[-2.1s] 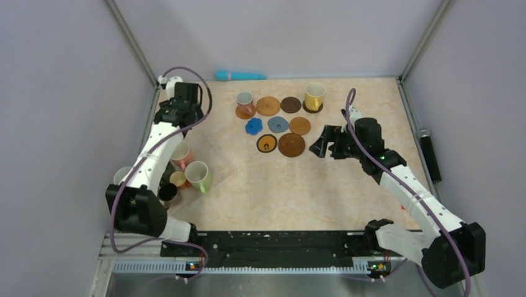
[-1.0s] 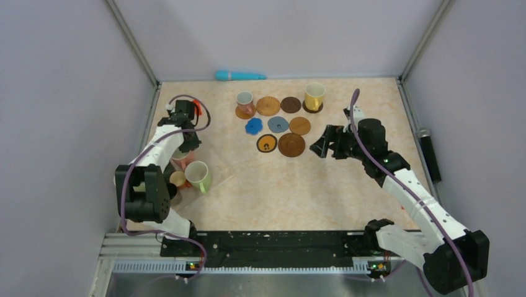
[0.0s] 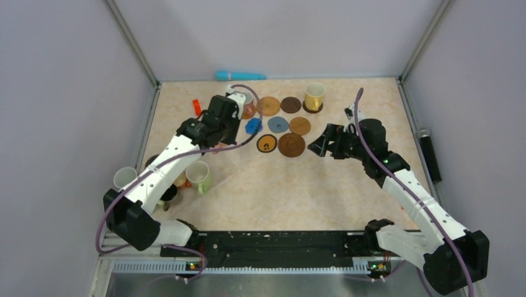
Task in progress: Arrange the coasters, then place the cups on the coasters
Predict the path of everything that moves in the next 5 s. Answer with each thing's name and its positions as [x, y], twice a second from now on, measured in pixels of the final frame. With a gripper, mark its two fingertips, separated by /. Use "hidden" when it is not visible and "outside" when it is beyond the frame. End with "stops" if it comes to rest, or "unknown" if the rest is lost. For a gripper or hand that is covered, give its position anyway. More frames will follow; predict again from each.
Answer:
large pink mug: [218, 141] [258, 164] [272, 173] [273, 173] [273, 173] [273, 173] [274, 166] [279, 142] [284, 118] [288, 100] [290, 96]
robot's left gripper: [232, 135]/[232, 135] [270, 167]/[270, 168] [279, 177]/[282, 181] [273, 159]/[286, 172] [227, 123]/[252, 129] [201, 144]/[226, 147] [199, 150]/[224, 152] [199, 151]/[224, 153] [201, 151]/[226, 154] [204, 152]/[229, 156] [205, 152]/[230, 156]
robot's right gripper: [309, 146]/[326, 147] [309, 148]/[325, 150] [309, 153]/[325, 155] [309, 154]/[323, 156] [293, 155]/[306, 156] [277, 166]/[289, 164] [285, 166]/[288, 166] [284, 153]/[285, 153] [293, 110]/[294, 110] [300, 94]/[301, 94] [301, 94]/[302, 94]

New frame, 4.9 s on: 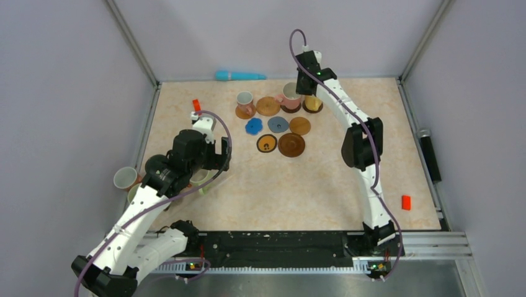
robot's left gripper: [205, 152]/[230, 156] [205, 152]/[230, 156] [205, 152]/[230, 156] [205, 152]/[230, 156] [203, 152]/[228, 155] [177, 150]/[203, 144] [157, 159]/[179, 145] [158, 158]/[173, 147] [161, 157]/[172, 150] [164, 158]/[171, 153] [167, 160]/[170, 158]
robot's right gripper: [302, 92]/[303, 92] [301, 95]/[302, 95] [301, 93]/[301, 93] [299, 88]/[302, 89] [297, 85]/[302, 85] [288, 84]/[307, 86] [288, 133]/[311, 131] [298, 147]/[319, 144] stops

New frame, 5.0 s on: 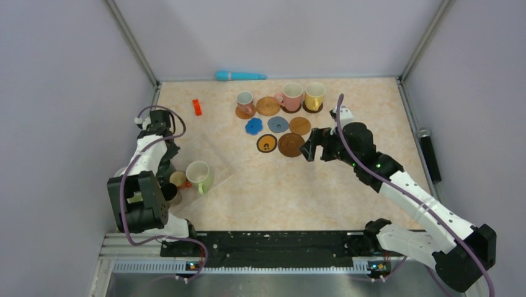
dark green mug: [162, 168] [164, 168] [181, 146] [218, 128] [243, 117] [259, 110] [267, 104] [267, 102] stops
robot's left gripper: [167, 159]/[169, 158] [169, 157]/[169, 157] [188, 135]/[188, 135] [231, 125]/[231, 125] [256, 110]/[256, 110] [273, 103]/[273, 103] [276, 101]/[276, 101] stops
robot's right gripper: [300, 147]/[321, 144] [302, 148]/[324, 144] [304, 147]/[326, 143] [310, 145]/[333, 141] [313, 146]/[336, 143] [315, 149]/[339, 146] [318, 151]/[341, 148] [319, 152]/[343, 150] stops

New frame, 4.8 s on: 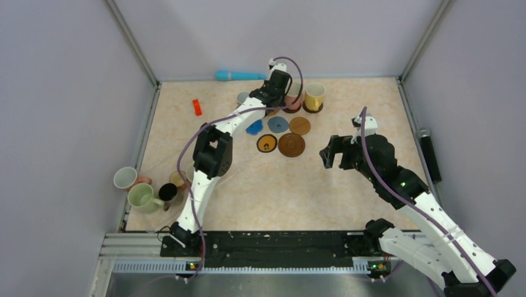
light green mug: [199, 176] [199, 176] [199, 176] [199, 176] [199, 176] [199, 176] [199, 176] [199, 176] [201, 177] [211, 166] [232, 142]
robot's left gripper: [276, 98]/[276, 98] [275, 95]/[279, 95] [273, 94]/[279, 95] [247, 92]/[266, 91] [206, 137]/[232, 132] [184, 170]/[199, 161] [180, 179]/[188, 171] [183, 185]/[190, 179] [187, 181]/[187, 181] [198, 162]/[198, 162] [222, 133]/[222, 133]
robot's right gripper: [321, 151]/[346, 148] [323, 151]/[348, 148] [323, 151]/[348, 148] [325, 155]/[350, 152] [325, 159]/[349, 155] [322, 163]/[346, 160] stops

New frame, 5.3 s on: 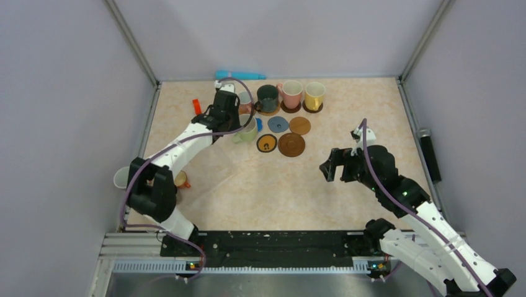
light green mug: [245, 129] [251, 125] [252, 123] stops
robot's left gripper: [236, 124]/[236, 124] [244, 119]/[245, 119] [245, 115]/[246, 115] [244, 114]/[245, 114] [245, 113]/[246, 113] [241, 111]/[247, 112] [221, 105]/[244, 103] [177, 122]/[199, 111] [140, 152]/[148, 139] [124, 171]/[129, 156] [132, 178]/[137, 165]

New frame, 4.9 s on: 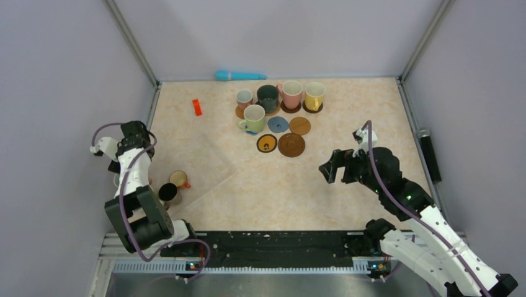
salmon mug with white interior: [129, 179] [130, 178] [132, 173] [142, 163] [178, 149] [229, 158] [265, 175] [278, 180] stops
robot's left gripper: [131, 178]/[136, 165] [134, 176]/[136, 170] [129, 167]/[129, 167] [140, 158]/[140, 158] [186, 135]/[186, 135] [241, 151]/[241, 151] [276, 180]/[276, 180] [289, 179]/[293, 183] [276, 154]/[289, 162] [209, 130]/[225, 132] [202, 147]/[217, 150]
robot's right gripper: [320, 166]/[343, 162] [321, 166]/[343, 162] [321, 167]/[343, 162] [320, 167]/[343, 162] [320, 167]/[342, 163] [317, 166]/[339, 165] [317, 166]/[338, 166] [316, 168]/[337, 168] [311, 167]/[326, 168] [294, 171]/[305, 171] [281, 174]/[291, 173]

